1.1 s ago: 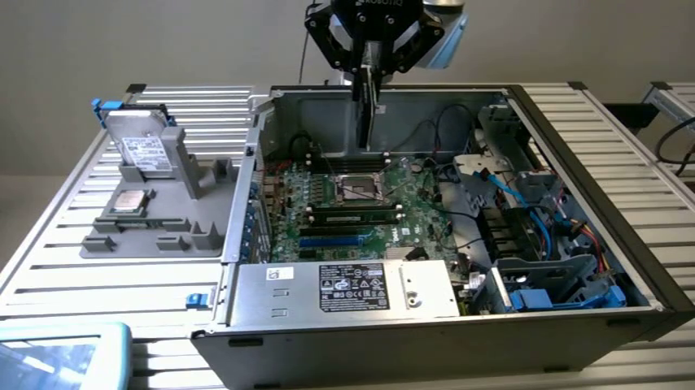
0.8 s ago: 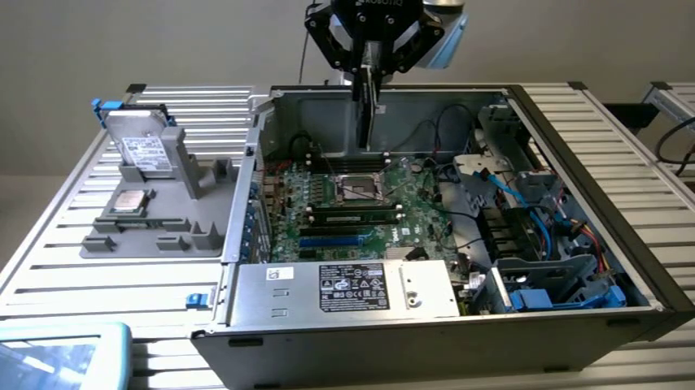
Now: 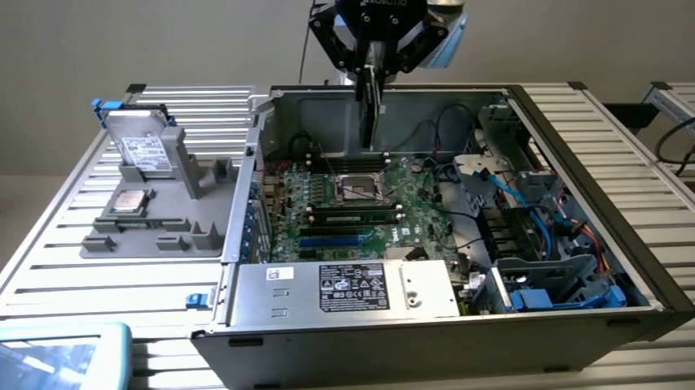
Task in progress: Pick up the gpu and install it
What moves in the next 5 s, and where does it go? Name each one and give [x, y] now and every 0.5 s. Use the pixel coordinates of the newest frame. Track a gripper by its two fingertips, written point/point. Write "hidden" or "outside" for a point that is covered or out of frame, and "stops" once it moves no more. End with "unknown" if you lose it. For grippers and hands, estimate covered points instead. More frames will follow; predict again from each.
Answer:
gripper: [372, 95]/[358, 94] [382, 95]/[368, 94] [387, 95]/[373, 94] [389, 95]/[375, 94] [386, 94]/[373, 95] [385, 94]/[371, 95] [383, 94]/[370, 96] [381, 95]/[368, 97] [379, 96]/[367, 99] stops

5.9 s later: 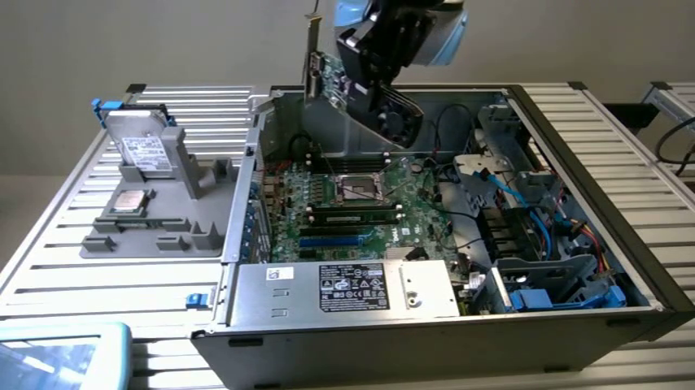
graphics card: [367, 95] [365, 98] [363, 101] [363, 104] [364, 108] [366, 112] [368, 117] [368, 122] [365, 127] [362, 130] [359, 132]
gripper: [372, 100]/[363, 105] [371, 101]/[363, 107] [370, 103]/[364, 109] [372, 105]/[367, 112] [375, 107]/[371, 115] [378, 110]/[375, 118] [379, 113]/[378, 122] [379, 118]/[379, 126] [378, 122]/[379, 131] [370, 126]/[371, 134] [369, 126]/[370, 135]

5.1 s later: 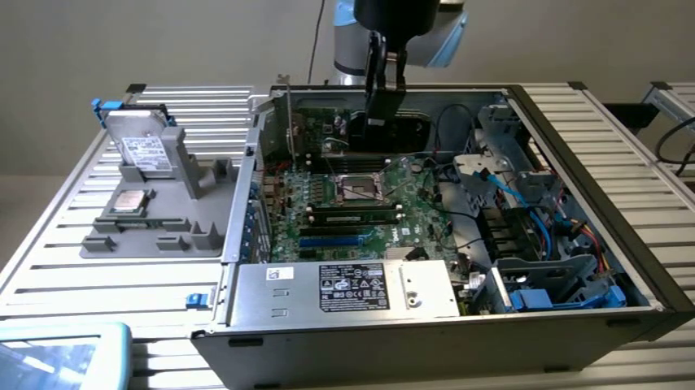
graphics card: [358, 132] [355, 136] [352, 140] [348, 144] [346, 149] [345, 155] [343, 161] [342, 167] [341, 174] [340, 181] [338, 188]
gripper: [369, 126]/[370, 135] [367, 126]/[368, 134] [361, 131]/[362, 139] [355, 137]/[357, 145] [355, 143]/[356, 151] [353, 149]/[354, 157] [352, 155]/[353, 163] [351, 161]/[353, 169] [350, 167]/[351, 176] [348, 173]/[349, 182] [348, 181]/[349, 190]

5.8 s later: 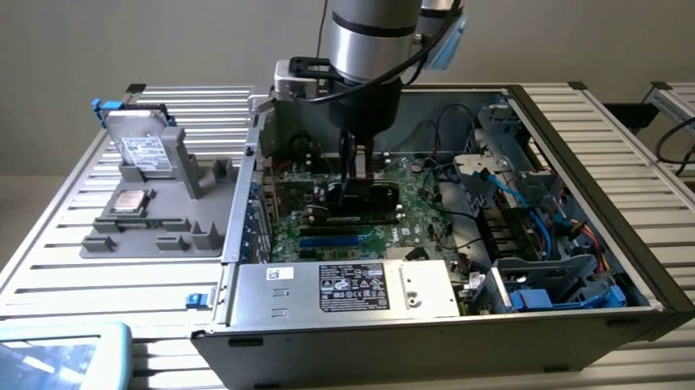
graphics card: [337, 199] [335, 204] [334, 209] [332, 212] [331, 214] [330, 216] [328, 218] [327, 220] stops
gripper: [346, 192]/[347, 201] [345, 196]/[346, 205] [344, 201]/[344, 210] [342, 204]/[343, 213] [340, 205]/[341, 214] [339, 208]/[340, 217] [338, 210]/[339, 219] [337, 212]/[338, 221] stops

